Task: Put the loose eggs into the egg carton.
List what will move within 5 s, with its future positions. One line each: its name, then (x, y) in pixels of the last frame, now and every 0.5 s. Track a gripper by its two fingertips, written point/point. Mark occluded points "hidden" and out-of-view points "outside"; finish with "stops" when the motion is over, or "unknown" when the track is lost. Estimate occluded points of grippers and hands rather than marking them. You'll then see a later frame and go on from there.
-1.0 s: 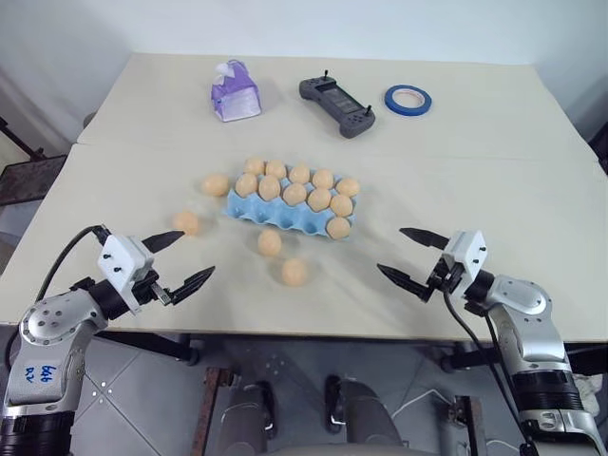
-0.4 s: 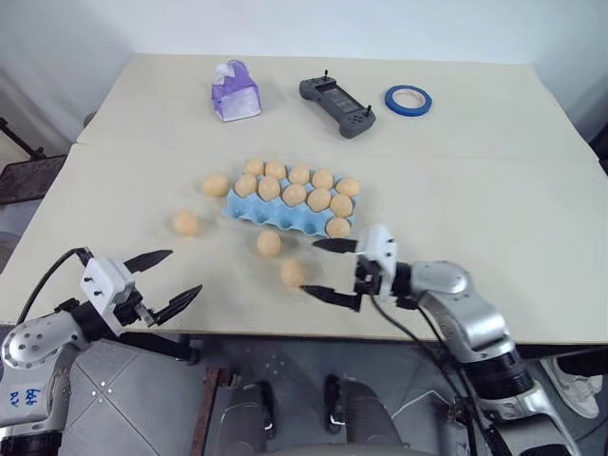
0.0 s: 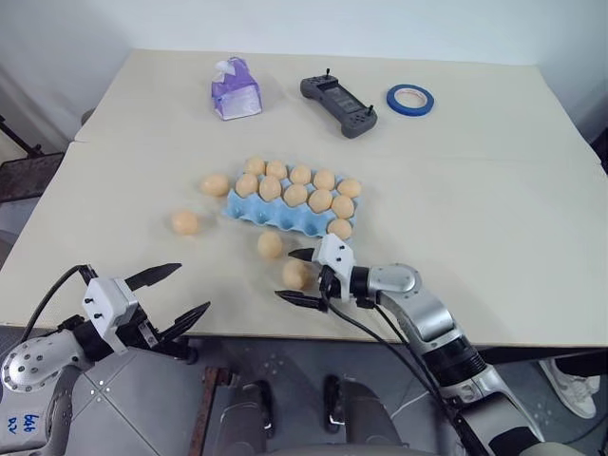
brown egg: (295, 275) (293, 266) (314, 206) (308, 218) (305, 219) (310, 219) (310, 219) (313, 219) (313, 219) (309, 219) (307, 220)
brown egg: (271, 245) (266, 243) (262, 243) (265, 242) (263, 242) (267, 242) (267, 242) (272, 225) (282, 207) (283, 215) (281, 216)
left gripper: (182, 264)/(211, 302) (185, 260)/(216, 297) (196, 255)/(225, 292) (197, 257)/(226, 293) (182, 244)/(214, 272) (225, 236)/(254, 260) (253, 233)/(280, 250) (262, 218)/(286, 231) (270, 194)/(295, 217) (251, 198)/(279, 227) (209, 205)/(241, 228)
right gripper: (288, 254)/(275, 292) (293, 253)/(278, 279) (316, 195)/(299, 219) (312, 191)/(295, 227) (402, 237)/(385, 276) (391, 249)/(375, 291) (384, 245)/(367, 288) (381, 250)/(363, 294) (381, 256)/(362, 298) (380, 253)/(360, 295) (372, 247)/(355, 290)

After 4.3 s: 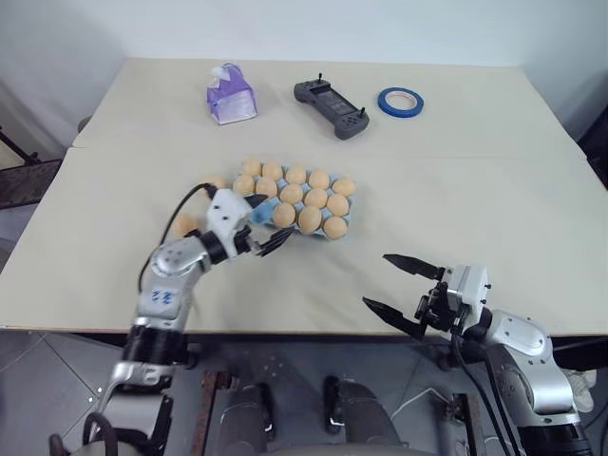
brown egg: (184, 224) (181, 226) (178, 227) (181, 223) (194, 209) (221, 207) (250, 211) stops
left gripper: (268, 196)/(295, 227) (226, 202)/(256, 228) (184, 209)/(218, 229) (160, 205)/(196, 221) (190, 194)/(216, 208) (220, 184)/(244, 203) (218, 188)/(247, 214) (139, 226)/(176, 245) (154, 195)/(191, 206) (188, 170)/(221, 178) (199, 174)/(220, 179)
right gripper: (383, 256)/(362, 297) (375, 250)/(357, 292) (368, 244)/(352, 287) (361, 240)/(348, 284) (360, 243)/(346, 286) (360, 243)/(344, 287) (360, 242)/(344, 286) (360, 238)/(344, 282) (361, 234)/(345, 277) (365, 234)/(346, 276) (368, 234)/(348, 276)

